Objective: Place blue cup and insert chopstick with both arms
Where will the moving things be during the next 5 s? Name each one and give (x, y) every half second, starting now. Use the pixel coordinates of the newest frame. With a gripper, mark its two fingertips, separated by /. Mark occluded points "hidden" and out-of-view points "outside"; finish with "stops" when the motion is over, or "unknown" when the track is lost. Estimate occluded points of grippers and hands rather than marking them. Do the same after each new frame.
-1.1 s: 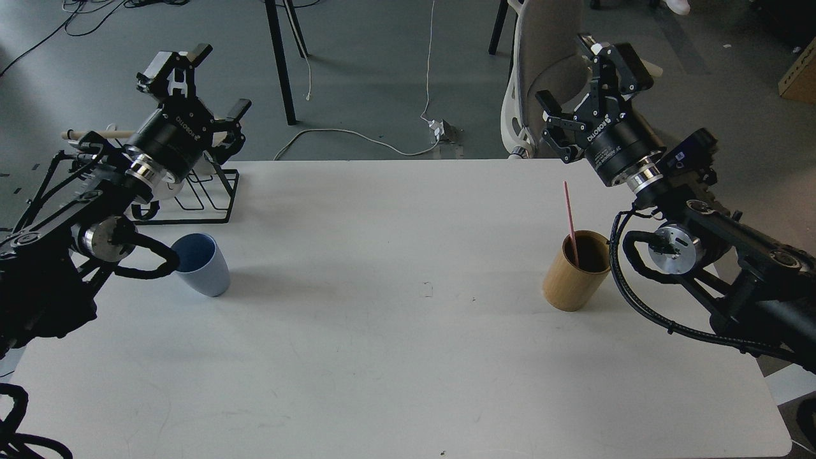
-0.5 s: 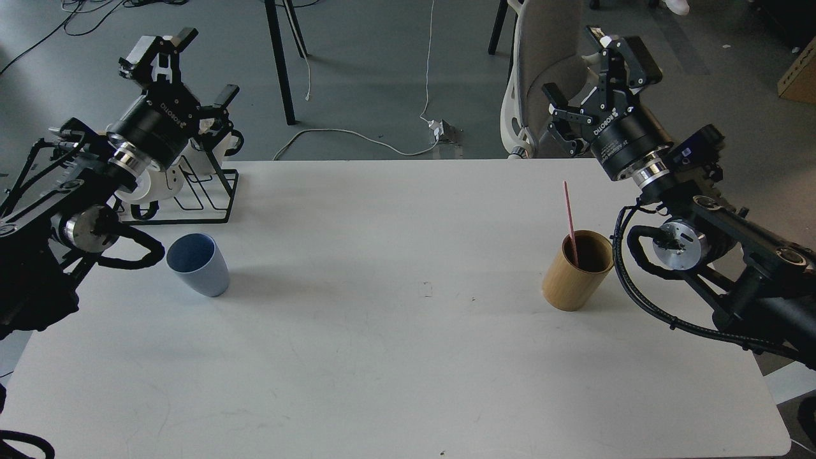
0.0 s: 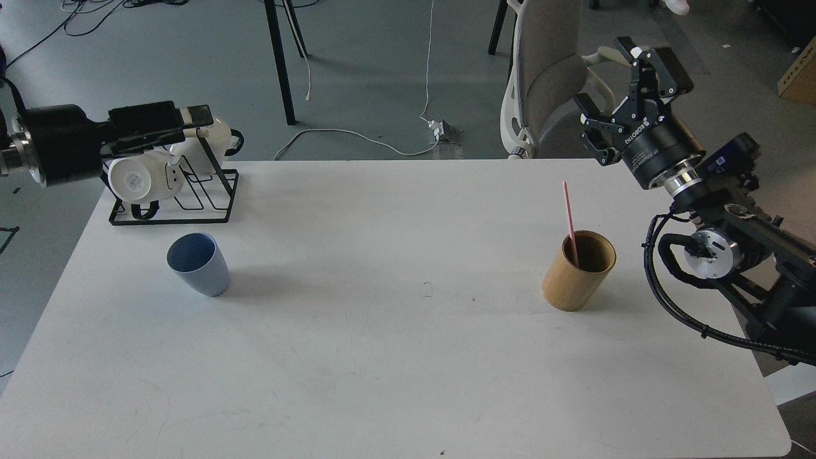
blue cup: (199, 265) (199, 265) (199, 265) (199, 265) (207, 259) (267, 233) (399, 209) (407, 231) (397, 251) stops
robot's left gripper: (206, 118)/(180, 135) (184, 212)/(142, 209) (188, 248)/(146, 245) (192, 249)/(167, 245) (178, 242)/(178, 242) (231, 195)/(231, 195) (391, 185)/(391, 185) (392, 213)/(392, 213) (384, 227)/(381, 225) (387, 229)/(368, 213) (407, 172)/(376, 174)
robot's right gripper: (617, 39)/(578, 91) (623, 59)/(586, 109) (634, 70)/(598, 119) (644, 78)/(607, 126) (652, 91)/(616, 138) (719, 52)/(671, 100) (799, 15)/(735, 64) (802, 26)/(739, 74) (800, 28)/(739, 77) (798, 30)/(737, 78) (627, 57)/(625, 94)

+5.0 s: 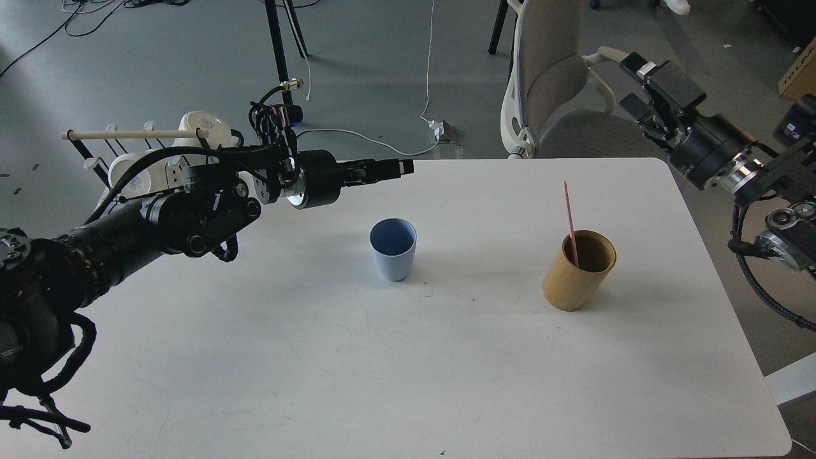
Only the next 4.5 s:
pink chopstick: (574, 237) (574, 237) (574, 237) (576, 229) (588, 188) (509, 126) (406, 159) (405, 189) (402, 215) (395, 214)
robot's left gripper: (407, 167)/(376, 171) (393, 103)/(392, 143) (381, 94)/(392, 140) (377, 101)/(387, 146) (373, 110)/(384, 154) (313, 116)/(324, 158) (295, 129)/(305, 170) (295, 133)/(305, 174) (295, 133)/(305, 174) (279, 114)/(297, 157)
robot's right gripper: (621, 60)/(621, 96) (565, 155)/(597, 151) (540, 200)/(558, 195) (556, 195)/(558, 194) (590, 121)/(590, 121) (493, 9)/(493, 9) (396, 105)/(396, 105) (384, 123)/(385, 123) (377, 159)/(400, 146) (456, 15)/(481, 37)

